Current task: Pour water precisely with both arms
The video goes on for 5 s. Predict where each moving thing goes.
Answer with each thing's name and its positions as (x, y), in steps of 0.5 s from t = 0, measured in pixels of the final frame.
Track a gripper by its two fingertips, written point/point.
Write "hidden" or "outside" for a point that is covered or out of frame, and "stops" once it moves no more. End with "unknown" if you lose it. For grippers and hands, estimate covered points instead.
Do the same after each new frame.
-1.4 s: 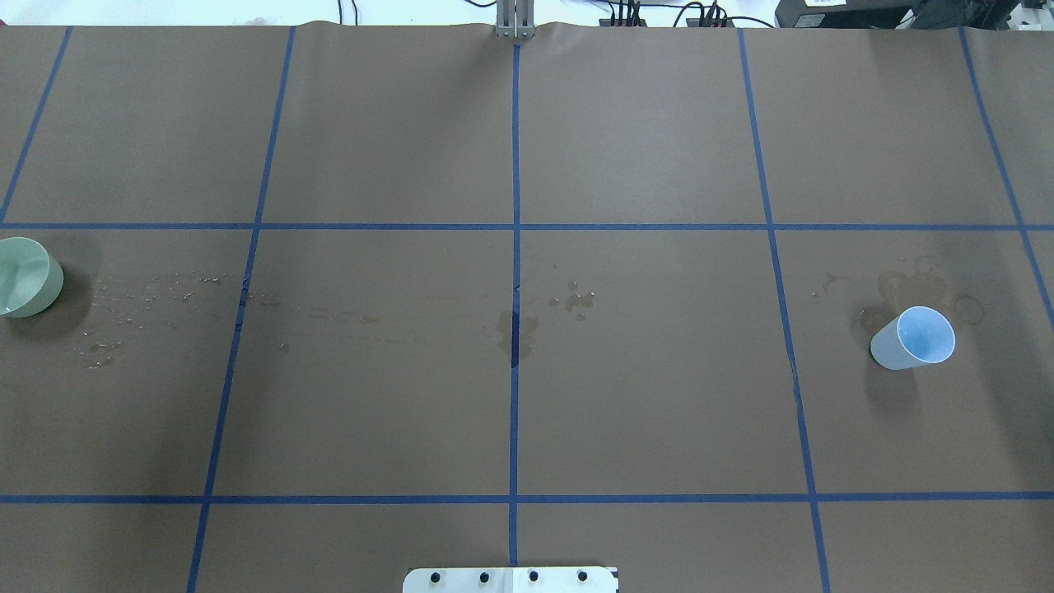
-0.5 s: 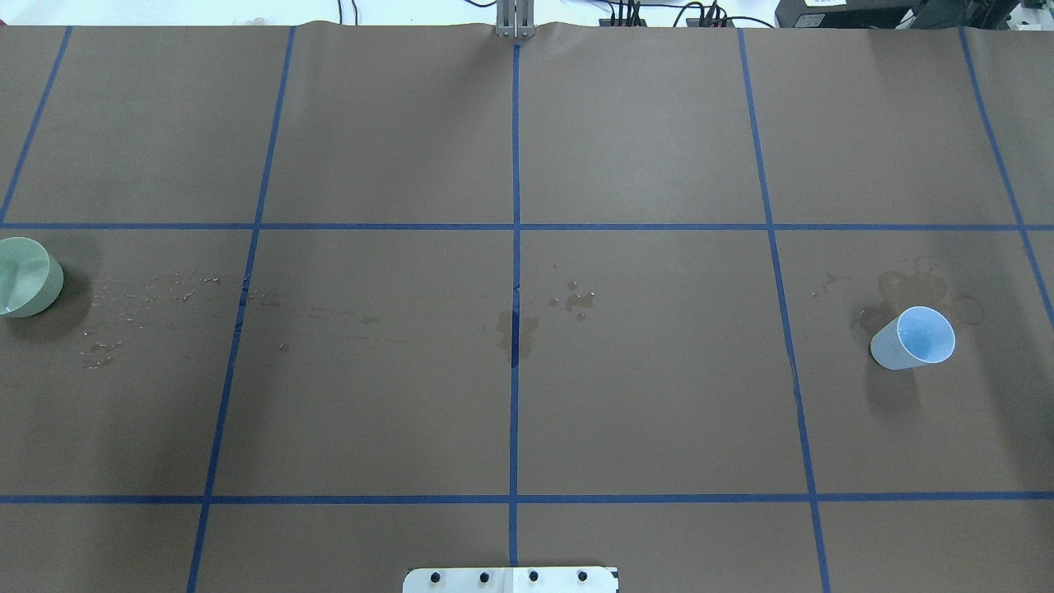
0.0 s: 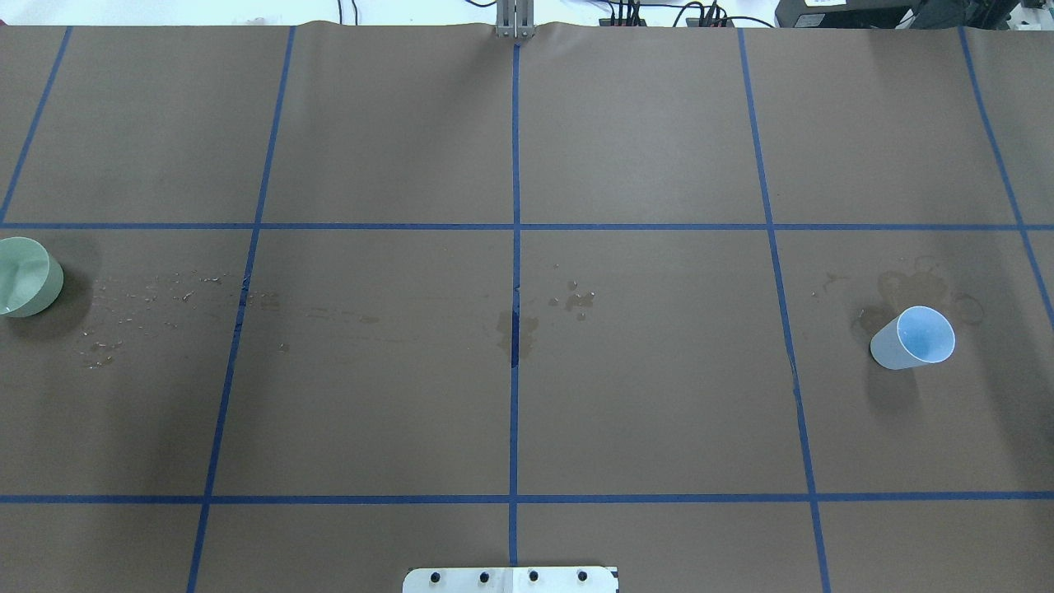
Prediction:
pale green bowl: (23, 277) (23, 277) (23, 277) (24, 278) (26, 281) (44, 230) (171, 195) (325, 166) (452, 191) (506, 225) (516, 236)
robot's left gripper: outside outside outside outside/(1, 281) outside (1, 253)/(3, 253) (59, 155)/(61, 154) (279, 156)/(281, 155) (418, 212)/(420, 211) (470, 246)/(472, 245) (483, 253)/(485, 252)

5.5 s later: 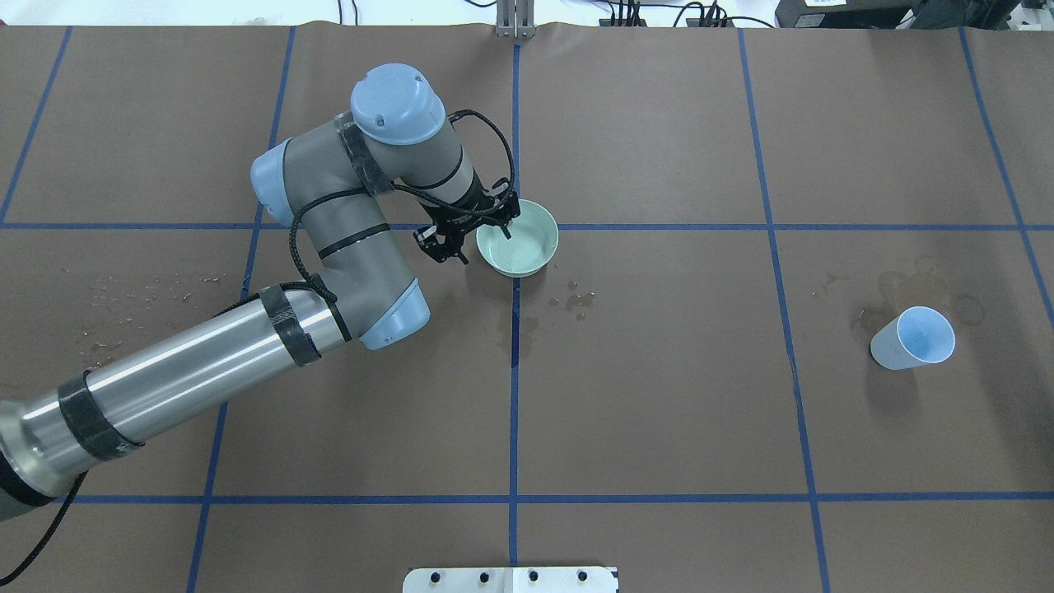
robot's left gripper: (467, 255)/(500, 236) (426, 192)/(481, 153) (357, 178)/(412, 136) (340, 186)/(395, 145) (266, 230)/(326, 201) (258, 241)/(318, 214) (261, 240)/(321, 214) stops
robot's right gripper: outside outside outside (1011, 256)/outside (964, 310)/(1048, 327) (916, 340)/(992, 357) (899, 353)/(970, 366) (894, 354)/(964, 364) (886, 354)/(954, 363) (877, 356)/(944, 365) (878, 354)/(945, 362)

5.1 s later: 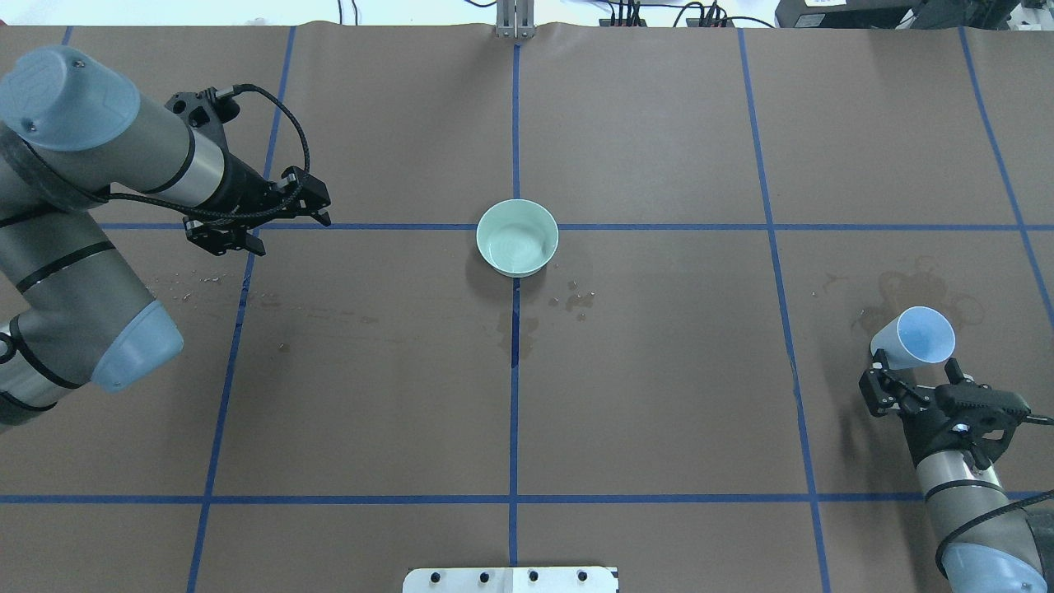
light blue cup: (912, 338) (918, 335) (919, 334) (917, 329) (914, 323) (901, 296) (867, 235) (783, 232) (699, 230) (631, 234) (607, 255)
robot's left gripper: (264, 247)/(324, 220) (264, 249)/(324, 223) (265, 251)/(325, 225) (265, 251)/(325, 225) (267, 251)/(327, 225) (268, 251)/(328, 225) (269, 250)/(329, 224) (269, 250)/(329, 224) (262, 248)/(323, 225) (202, 257)/(265, 246) (176, 266)/(240, 257)
robot's right gripper: (879, 353)/(946, 361) (889, 341)/(957, 350) (877, 335)/(945, 344) (875, 321)/(943, 331) (877, 312)/(943, 321) (872, 279)/(923, 286) (838, 232)/(890, 231) (708, 192)/(758, 176) (626, 199)/(672, 174) (603, 251)/(641, 219) (576, 264)/(611, 230)

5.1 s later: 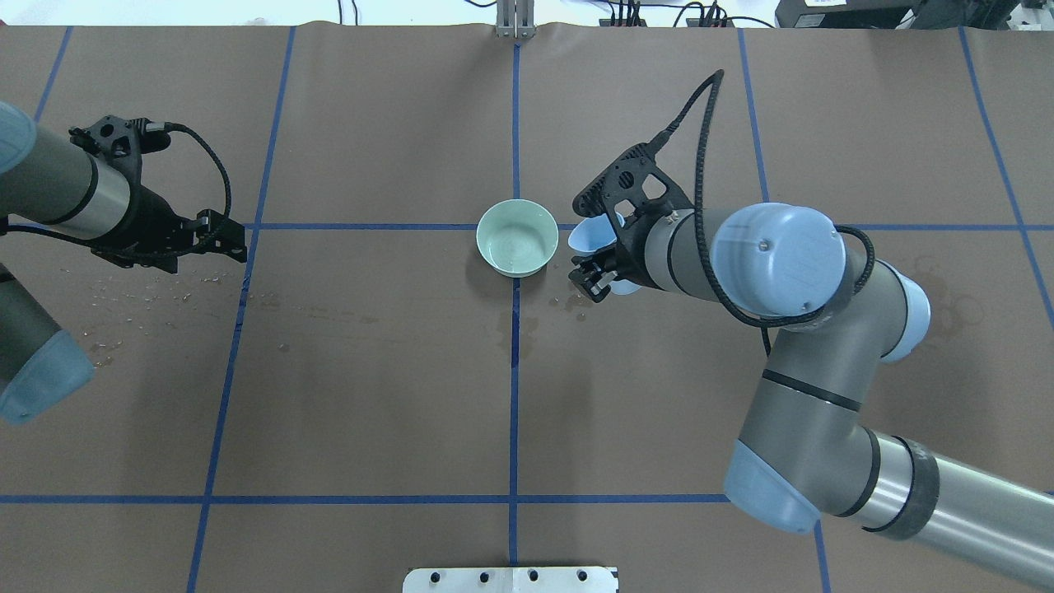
light blue cup: (604, 257) (570, 268) (558, 262) (553, 255) hidden (568, 236) (563, 233) (567, 211) (618, 182) (694, 155) (864, 155)
robot's right gripper: (573, 266)/(608, 231) (542, 278)/(577, 245) (523, 271)/(557, 240) (525, 263)/(558, 233) (530, 264)/(559, 232) (543, 262)/(567, 224) (545, 257)/(568, 217) (534, 242)/(558, 203) (558, 191)/(592, 155) (690, 140)/(740, 128) (867, 119)/(921, 132)

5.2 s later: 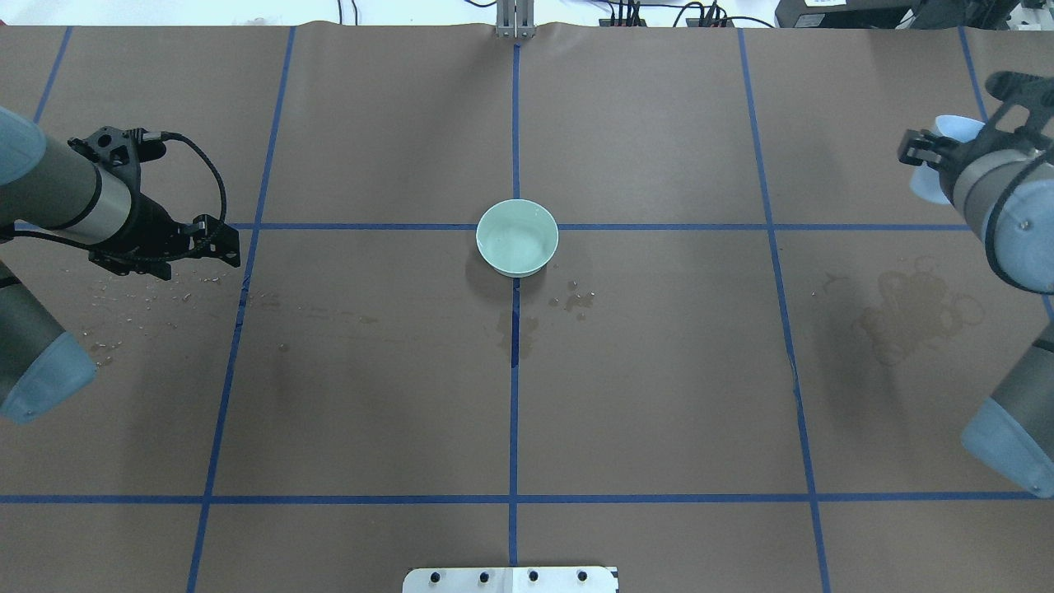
light blue cup: (945, 160) (972, 229) (972, 256) (978, 260) stops
robot's left gripper: (171, 272)/(235, 260) (172, 273)/(235, 261) (172, 273)/(235, 261) (172, 273)/(235, 261) (171, 273)/(235, 261) (171, 273)/(234, 261) (171, 273)/(234, 262) (171, 273)/(235, 261) (188, 263)/(252, 251) (304, 223)/(367, 201) (409, 212)/(469, 188)
robot's right gripper: (920, 141)/(975, 153) (952, 210)/(1002, 225) (947, 238)/(993, 252) (953, 243)/(997, 256) (954, 242)/(998, 255) (948, 241)/(1010, 259) (948, 238)/(1011, 255) (956, 236)/(1022, 251) (951, 223)/(1023, 233) (981, 186)/outside (1014, 140)/outside

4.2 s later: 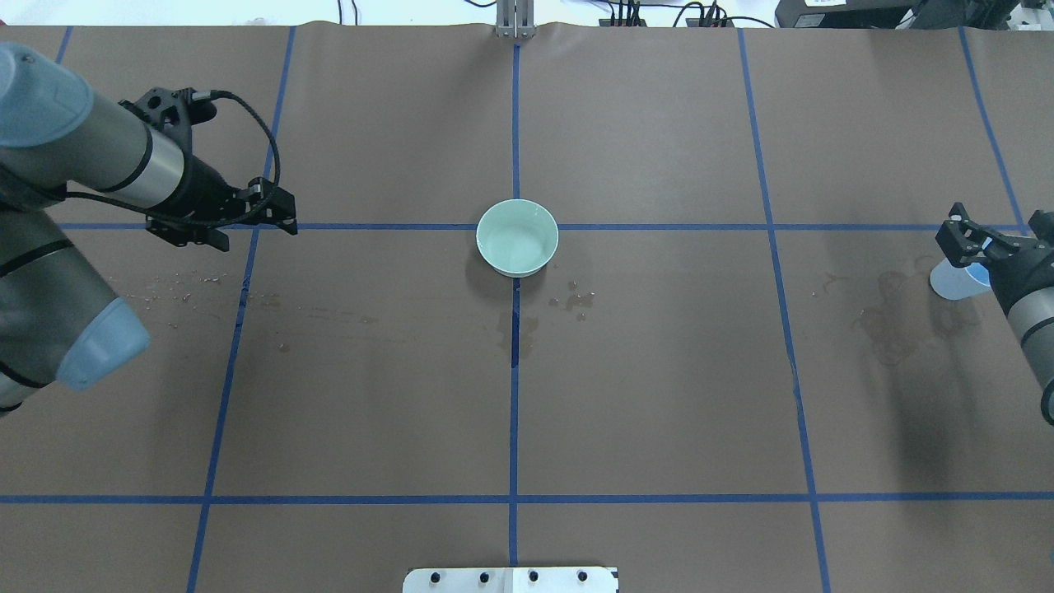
pale green bowl: (517, 237) (517, 237) (517, 237) (517, 237) (517, 237) (517, 237) (520, 235) (504, 228) (352, 231) (215, 240) (121, 264)
robot's left gripper: (231, 243)/(294, 228) (366, 213)/(428, 188) (423, 226)/(480, 205) (436, 254)/(491, 236) (448, 266)/(503, 250) (466, 262)/(498, 253) (481, 251)/(482, 251) (489, 234)/(490, 234) (377, 225)/(378, 224) (159, 251)/(160, 251) (52, 274)/(54, 275)
robot's right gripper: (957, 207)/(1032, 214) (993, 165)/outside (1041, 119)/outside outside outside outside outside outside outside outside outside

